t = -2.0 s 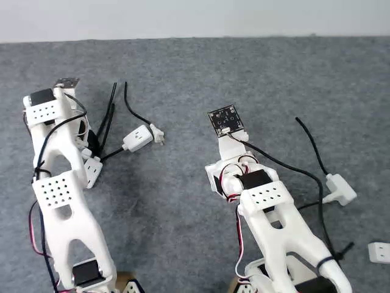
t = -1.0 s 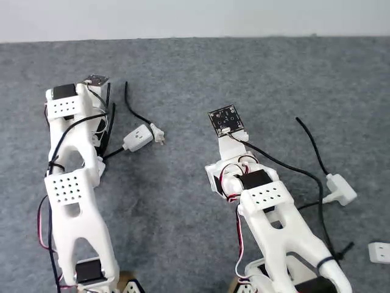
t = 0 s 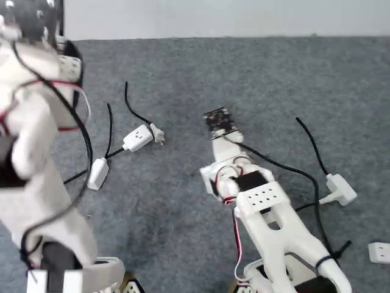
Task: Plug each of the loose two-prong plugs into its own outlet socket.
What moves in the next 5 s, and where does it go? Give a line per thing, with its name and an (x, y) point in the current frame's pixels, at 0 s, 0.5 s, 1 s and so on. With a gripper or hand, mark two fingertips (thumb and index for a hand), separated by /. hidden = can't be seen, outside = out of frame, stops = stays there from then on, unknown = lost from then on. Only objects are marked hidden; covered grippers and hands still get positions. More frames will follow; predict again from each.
white plug with black cord: (60, 35) (118, 42) (199, 67) (210, 65) (213, 61) (217, 58) (226, 59) (243, 72) (255, 93) (261, 95) (283, 100)
left gripper: (56, 44)/(68, 42) (112, 43)/(126, 42) (196, 61)/(207, 70) (206, 60)/(218, 68) (210, 55)/(222, 64) (213, 51)/(226, 61) (223, 52)/(235, 61) (238, 69)/(249, 77) (248, 92)/(258, 100) (255, 94)/(266, 102) (278, 100)/(289, 109)
right gripper: (208, 170)/(218, 166) (166, 129)/(188, 120) (166, 131)/(196, 114) (174, 134)/(209, 117) (187, 134)/(227, 114) (201, 133)/(246, 111) (215, 130)/(262, 108) (230, 126)/(278, 106) (244, 123)/(294, 105) (247, 121)/(288, 107) (253, 120)/(284, 109)

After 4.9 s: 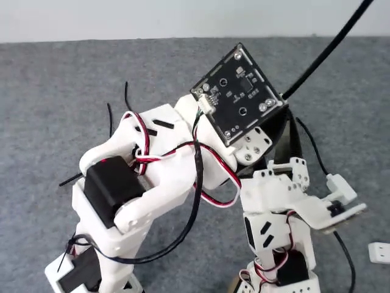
white plug with black cord: (280, 100) (292, 102) (303, 103) (306, 121) (284, 114) (247, 78) (233, 63) (210, 73) (181, 70) (174, 71) (185, 77)
left gripper: (276, 100)/(287, 109) (286, 98)/(299, 110) (297, 96)/(310, 110) (302, 112)/(309, 127) (277, 108)/(285, 122) (237, 83)/(246, 92) (218, 77)/(226, 87) (189, 98)/(196, 104) (162, 104)/(169, 108) (161, 100)/(170, 105) (177, 91)/(187, 99)
right gripper: (255, 120)/(287, 109) (244, 122)/(274, 111) (233, 125)/(262, 114) (231, 125)/(259, 114) (234, 124)/(262, 113) (236, 121)/(263, 110) (235, 120)/(263, 110) (235, 120)/(263, 110) (234, 121)/(262, 111) (225, 131)/(251, 120) (209, 147)/(233, 136)

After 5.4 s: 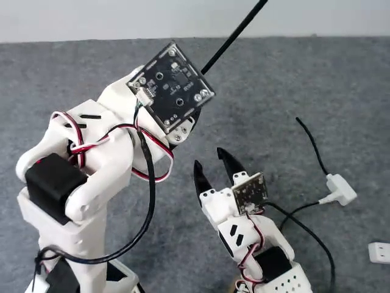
white plug with black cord: (193, 81) (224, 96) (236, 103) (238, 104) (244, 108) (244, 109) (242, 126) (241, 143) (238, 145) (235, 146) (244, 153)
left gripper: (190, 84)/(200, 94) (220, 88)/(231, 101) (233, 95)/(243, 108) (234, 96)/(244, 109) (238, 100)/(249, 113) (238, 97)/(253, 123) (243, 106)/(260, 135) (249, 119)/(263, 138) (250, 119)/(262, 136) (247, 121)/(260, 137) (256, 128)/(266, 141)
right gripper: (196, 161)/(219, 148) (204, 190)/(224, 177) (213, 216)/(231, 205) (216, 222)/(233, 211) stops
human hand: outside outside outside (230, 166)/(259, 116) (238, 158)/(256, 113) (249, 132)/(249, 100) (259, 124)/(254, 103) (271, 130)/(269, 114) (261, 140)/(258, 122) (260, 138)/(256, 122) (267, 156)/(261, 121)

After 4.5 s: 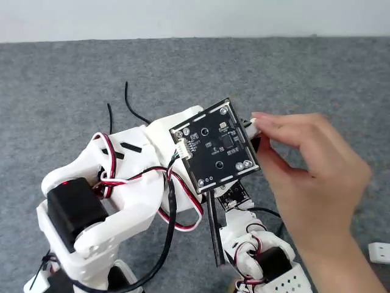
white plug with black cord: (235, 146) (244, 153) (197, 124) (156, 104) (138, 118) (139, 127) (145, 127) (133, 113) (122, 102) (125, 105) (129, 110)
left gripper: (247, 121)/(260, 137) (256, 128)/(266, 141) (199, 118)/(208, 127) (150, 113)/(158, 119) (133, 128)/(140, 133) (129, 131)/(135, 136) (133, 127)/(136, 133) (129, 120)/(135, 121) (126, 115)/(134, 111) (131, 118)/(139, 114) (134, 122)/(141, 118)
human hand: (260, 138)/(256, 122) (267, 156)/(261, 121) outside outside outside outside outside outside outside outside outside

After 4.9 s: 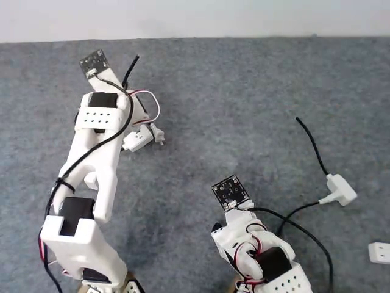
white plug with black cord: (129, 109) (130, 113) (131, 115) (130, 116) (128, 116) (127, 116) (128, 115) (130, 114) (132, 114) stops
left gripper: (133, 121)/(141, 117) (134, 126)/(142, 122) (134, 128)/(142, 123) (133, 128)/(141, 124) (132, 127)/(140, 123) (132, 128)/(140, 124) (134, 128)/(142, 124) (135, 128)/(143, 124) (135, 127)/(144, 125) (135, 127)/(144, 126) (134, 129)/(142, 129)

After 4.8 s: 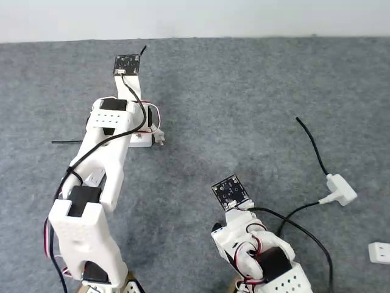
white plug with black cord: (134, 114) (133, 119) (131, 124) (130, 130) (130, 123) (131, 115) (134, 116) (137, 109) (128, 90) (118, 83) (105, 95)
white outlet socket with black cord: (132, 139) (130, 143) (128, 148) (126, 155) (127, 152) (131, 143) (132, 145) (132, 148) stops
left gripper: (135, 127)/(143, 127) (133, 131)/(141, 132) (131, 136)/(139, 136) (129, 142)/(137, 142) (127, 136)/(136, 137) (129, 126)/(138, 127) (132, 128)/(140, 128) (135, 123)/(144, 123) (129, 110)/(138, 110) (119, 98)/(130, 97) (105, 102)/(122, 99)
right gripper: (217, 225)/(234, 214) (217, 225)/(234, 214) (217, 225)/(234, 214) (217, 225)/(234, 214) (217, 225)/(234, 214) (217, 225)/(234, 214) (217, 225)/(234, 214) (217, 225)/(234, 214) (217, 225)/(234, 214) (211, 196)/(231, 186) (209, 184)/(230, 174)

